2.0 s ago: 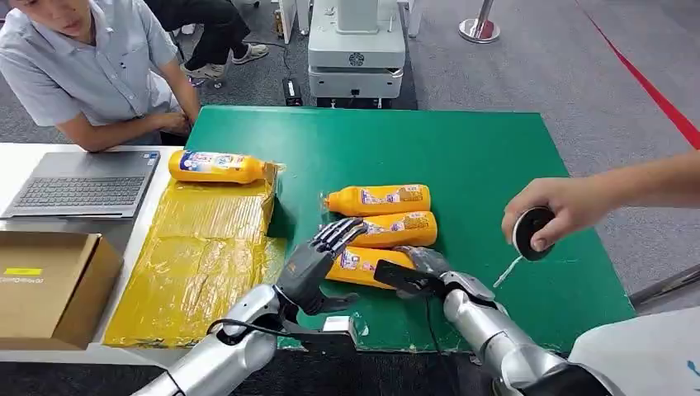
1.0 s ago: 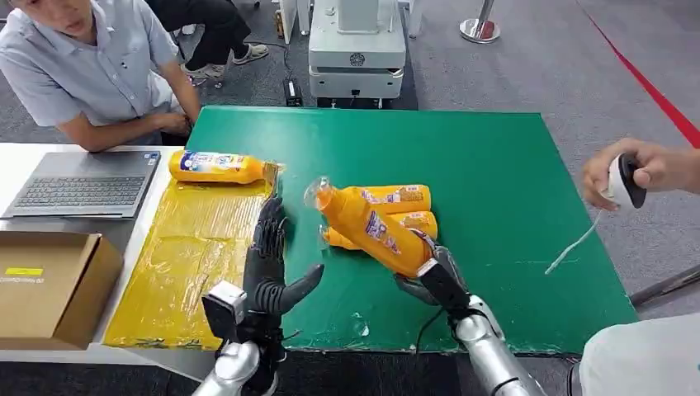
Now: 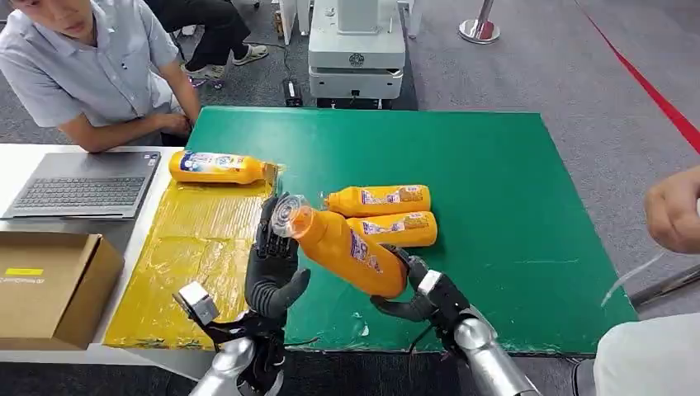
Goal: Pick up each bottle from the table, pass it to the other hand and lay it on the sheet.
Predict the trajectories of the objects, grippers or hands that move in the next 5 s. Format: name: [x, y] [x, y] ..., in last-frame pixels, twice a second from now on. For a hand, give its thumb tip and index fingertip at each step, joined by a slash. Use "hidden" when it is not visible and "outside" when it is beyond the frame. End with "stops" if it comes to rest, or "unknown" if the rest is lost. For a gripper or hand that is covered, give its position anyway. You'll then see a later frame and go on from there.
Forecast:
orange detergent bottle: [345, 251] [342, 259] [343, 256] [348, 258] [351, 260] [351, 262] [351, 264] [349, 265] [343, 263] [317, 247] [293, 211]
black and white handheld scanner: hidden hidden hidden hidden hidden hidden hidden hidden [693, 210] [687, 205] [693, 184]
left robot hand: [307, 270]/[293, 208] [324, 285]/[315, 202] [352, 298]/[326, 205] [368, 303]/[326, 224] [371, 302]/[329, 230] [373, 299]/[332, 234] [374, 296]/[335, 238] [372, 292]/[336, 240] [365, 288]/[332, 238] [334, 276]/[312, 218] [303, 232]/[319, 190]
right robot hand: [372, 299]/[383, 245] [368, 311]/[373, 253] [367, 313]/[371, 254] [368, 315]/[374, 255] [367, 319]/[375, 262] [366, 320]/[373, 264] [364, 322]/[372, 267] [364, 323]/[370, 266] [368, 325]/[369, 260] [376, 321]/[372, 249] [365, 313]/[364, 240]
standing person's right hand: [698, 208]/[678, 245] [698, 210]/[686, 242] [698, 207]/[685, 239] [698, 213]/[683, 247] [698, 214]/[680, 248] [698, 215]/[680, 249] [698, 216]/[679, 251] [698, 209]/[681, 247] [698, 190]/[686, 235] [698, 186]/[672, 225] [698, 163]/[684, 210]

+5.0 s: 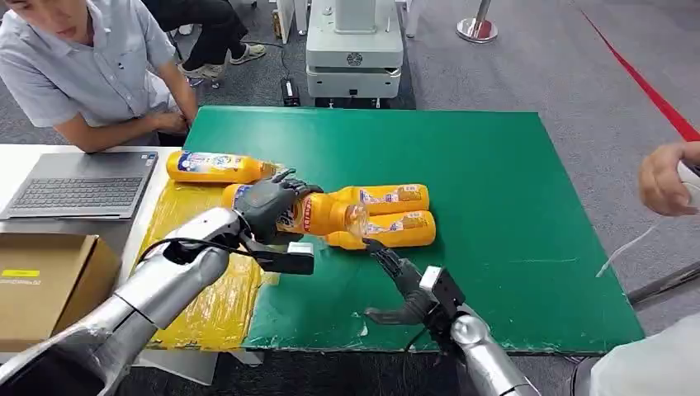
orange detergent bottle: [293, 211] [266, 217] [239, 223] [212, 229] [219, 242] [217, 248] stops
black and white handheld scanner: [693, 184] [691, 177] [689, 171] [687, 164] [685, 160] [683, 159] [682, 159] [686, 157] [693, 150] hidden hidden
left robot hand: [303, 232]/[319, 190] [278, 236]/[293, 198] [253, 241]/[268, 206] [227, 245]/[242, 213] [237, 256]/[255, 227] [235, 264]/[255, 235] [235, 270]/[258, 233] [241, 263]/[265, 223] [262, 243]/[288, 191] [293, 342]/[271, 252] [305, 314]/[269, 232]
right robot hand: [365, 313]/[364, 240] [372, 310]/[377, 241] [378, 308]/[390, 243] [384, 305]/[402, 245] [379, 305]/[397, 245] [377, 303]/[395, 244] [376, 301]/[394, 241] [378, 302]/[396, 242] [384, 303]/[401, 244] [434, 276]/[485, 231] [432, 286]/[505, 240]
seated person's left-side hand: [178, 116]/[187, 128] [179, 115]/[188, 127] [180, 114]/[189, 126] [182, 113]/[190, 125] [182, 113]/[191, 125] [182, 113]/[190, 125] [182, 114]/[190, 126] [182, 114]/[190, 126] [182, 114]/[190, 126] [186, 109]/[194, 123] [122, 132]/[117, 145]
standing person's right hand: [698, 163]/[684, 210] [698, 158]/[677, 198] [698, 153]/[670, 187] [698, 148]/[664, 175] [698, 144]/[661, 169] [697, 145]/[657, 167] [697, 146]/[657, 168] [697, 143]/[662, 168] [698, 133]/[674, 163] outside outside

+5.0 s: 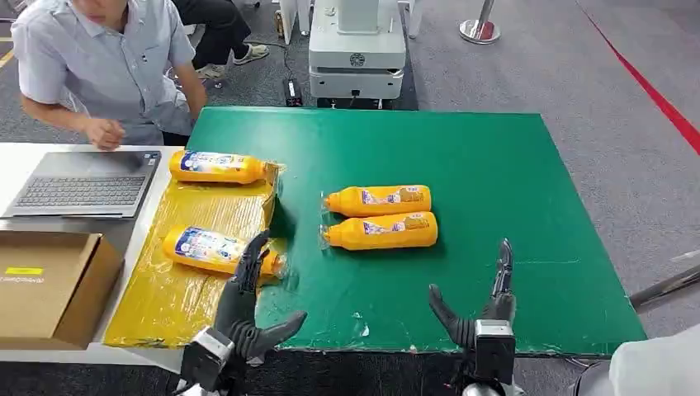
orange detergent bottle: [221, 252] [221, 252] [222, 252] [222, 252] [221, 252] [222, 252] [222, 252] [222, 252] [222, 252] [205, 234] [197, 211]
orange detergent bottle: [382, 231] [382, 231] [383, 231] [386, 232] [389, 314] [387, 336] [394, 325] [400, 314] stops
orange detergent bottle: [378, 201] [378, 201] [378, 201] [378, 201] [378, 201] [378, 277] [379, 273] [380, 269] [385, 267] stops
left robot hand: [305, 314]/[269, 232] [310, 317]/[277, 237] [291, 319]/[264, 243] [307, 328]/[266, 251] [307, 328]/[265, 249] [303, 327]/[258, 249] [305, 329]/[260, 250] [307, 331]/[262, 251] [313, 333]/[270, 249] [320, 331]/[279, 247] [324, 329]/[285, 244]
right robot hand: [432, 286]/[505, 240] [466, 296]/[550, 261] [480, 302]/[565, 281] [474, 302]/[559, 276] [471, 301]/[558, 271] [456, 296]/[540, 267] [446, 301]/[529, 266] [436, 306]/[517, 266] [411, 337]/[444, 279] [409, 343]/[421, 284] [408, 337]/[410, 277]
seated person's left-side hand: [122, 132]/[117, 145] [126, 137]/[117, 152] [243, 201]/[241, 218] [341, 226]/[349, 246] [370, 235]/[369, 257] [327, 288]/[364, 267] [342, 287]/[364, 291] [357, 287]/[363, 315] [343, 240]/[339, 258] [236, 227]/[221, 242] [192, 172]/[182, 187]
seated person's right-side hand: outside outside [133, 107]/[140, 120] outside outside outside outside outside outside [154, 128]/[151, 138] outside

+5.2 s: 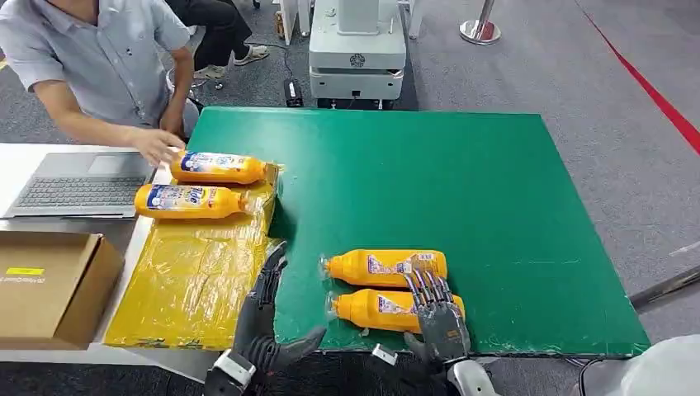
orange detergent bottle: [398, 311] [398, 311] [398, 312] [399, 313] [397, 311] [395, 307] [392, 302] [385, 301] [384, 303] [386, 286] [369, 273]
black and white handheld scanner: hidden hidden hidden hidden [694, 201] [693, 210] [696, 218] hidden hidden hidden hidden
left robot hand: [325, 328]/[287, 243] [328, 330]/[293, 246] [330, 330]/[297, 249] [330, 328]/[296, 251] [330, 327]/[296, 250] [333, 327]/[299, 249] [335, 329]/[303, 250] [335, 332]/[304, 251] [318, 320]/[280, 241] [313, 318]/[278, 251] [332, 319]/[304, 265]
right robot hand: [407, 334]/[406, 273] [408, 344]/[405, 284] [411, 349]/[408, 289] [419, 348]/[418, 286] [425, 344]/[427, 281] [422, 336]/[425, 278] [418, 331]/[422, 282] [406, 330]/[414, 283] [404, 332]/[413, 286] [404, 320]/[420, 273] [384, 309]/[403, 263]
seated person's left-side hand: [184, 145]/[177, 161] [181, 125]/[182, 140] [180, 114]/[186, 127] [180, 116]/[187, 128] [180, 115]/[188, 128] [180, 115]/[188, 128] [180, 116]/[188, 129] [180, 116]/[188, 129] [179, 117]/[187, 130] [182, 118]/[190, 130] [184, 117]/[192, 130]
seated person's right-side hand: outside outside outside outside outside outside outside outside [178, 119]/[186, 132] [129, 64]/[132, 59] [90, 32]/[91, 15]
standing person's right hand: outside outside outside outside [698, 195]/[681, 188] [698, 210]/[679, 198] [698, 202]/[686, 205] outside outside outside outside

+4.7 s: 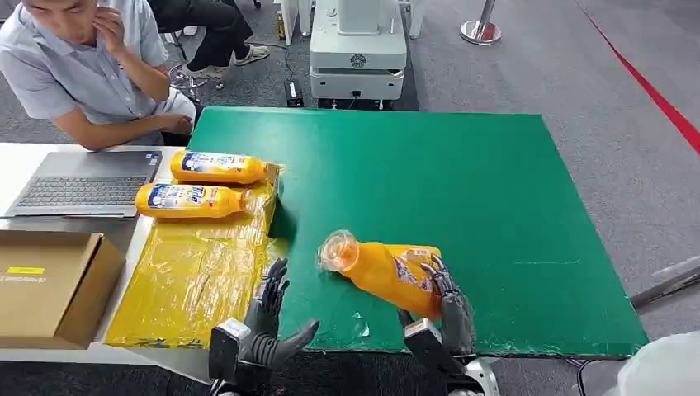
orange detergent bottle: [386, 277] [358, 270] [345, 275] [339, 279] [340, 277] [342, 278] [333, 275] [287, 245] [239, 193] [214, 181] [181, 191]
left robot hand: [317, 322]/[285, 261] [342, 317]/[316, 268] [351, 315]/[315, 255] [352, 305]/[318, 236] [350, 292]/[324, 234] [353, 290]/[332, 241] [346, 291]/[325, 240] [303, 263]/[269, 216] [263, 219]/[244, 170] [231, 211]/[252, 164] [210, 221]/[230, 182]
right robot hand: [401, 312]/[422, 265] [372, 307]/[390, 261] [360, 314]/[374, 266] [355, 315]/[366, 268] [357, 313]/[366, 265] [354, 315]/[363, 270] [352, 321]/[372, 256] [356, 316]/[387, 257] [355, 316]/[383, 259] [356, 323]/[382, 262] [364, 329]/[393, 268]
seated person's left-side hand: [184, 118]/[192, 130] [184, 117]/[192, 130] [184, 118]/[192, 131] [184, 119]/[192, 132] [184, 119]/[192, 132] [184, 119]/[192, 132] [184, 119]/[192, 132] [184, 119]/[192, 132] [177, 114]/[185, 126] [142, 103]/[139, 120] [113, 140]/[89, 176]
seated person's right-side hand: [96, 27]/[96, 10] [86, 35]/[87, 19] [86, 33]/[86, 15] [90, 31]/[90, 11] [87, 26]/[86, 7] [90, 25]/[86, 5] [94, 29]/[94, 10] [92, 30]/[93, 11] [91, 24]/[93, 5] [96, 17]/[107, 0] [96, 18]/[112, 0]
standing person's right hand: outside outside outside outside outside outside outside [698, 250]/[691, 232] [696, 254]/[688, 235] [695, 250]/[683, 240] [695, 240]/[680, 255]

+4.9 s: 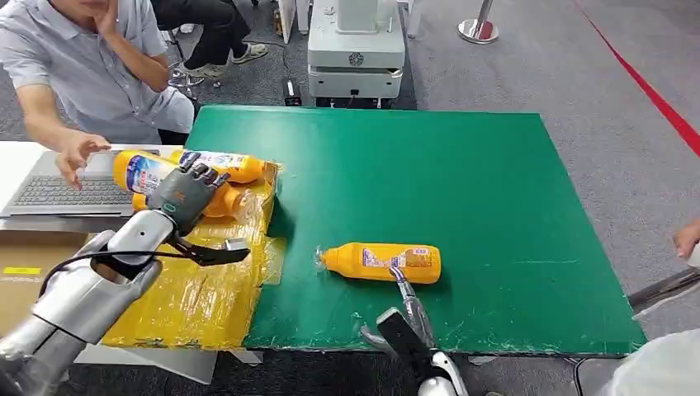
orange detergent bottle: [195, 201] [195, 201] [195, 201] [195, 201] [195, 201] [195, 201] [195, 201] [200, 196] [206, 191] stops
orange detergent bottle: [178, 185] [194, 217] [203, 241] [236, 256] [238, 251] [233, 249] [232, 252] [232, 252] [232, 252] [218, 240] [205, 229]
black and white handheld scanner: [697, 255] [697, 254] [698, 257] hidden hidden [697, 256] hidden hidden [631, 152] [621, 171] [612, 190]
left robot hand: [208, 216]/[229, 175] [218, 241]/[237, 210] [226, 263]/[248, 233] [259, 275]/[280, 244] [258, 272]/[278, 238] [260, 268]/[275, 231] [267, 286]/[280, 229] [295, 306]/[296, 235] [324, 326]/[313, 242] [334, 325]/[326, 240] [344, 323]/[339, 238]
right robot hand: [363, 329]/[392, 267] [365, 329]/[397, 272] [366, 330]/[400, 272] [358, 326]/[389, 264] [355, 325]/[384, 266] [357, 326]/[383, 266] [365, 331]/[399, 275] [410, 312]/[431, 256] [454, 292]/[464, 237] [439, 290]/[449, 234] [424, 288]/[435, 231]
seated person's left-side hand: [109, 145]/[80, 187] [128, 118]/[125, 132] [165, 112]/[166, 125] [176, 100]/[179, 112] [178, 119]/[187, 130] [184, 125]/[190, 136] [175, 104]/[176, 118] [190, 142]/[188, 160] [205, 180]/[199, 201] [181, 171]/[177, 192] [157, 162]/[154, 182]
seated person's right-side hand: [95, 16]/[110, 0] [102, 24]/[118, 1] [105, 16]/[120, 0] [119, 42]/[125, 30] [168, 104]/[179, 113] outside outside outside outside outside outside
standing person's right hand: [695, 241]/[680, 255] [695, 240]/[679, 254] [697, 242]/[686, 256] [698, 240]/[691, 253] [698, 241]/[691, 253] [696, 241]/[681, 255] [698, 245]/[692, 230] [662, 205]/[647, 187] [626, 165]/[602, 144] [618, 184]/[591, 166] [611, 203]/[581, 187]

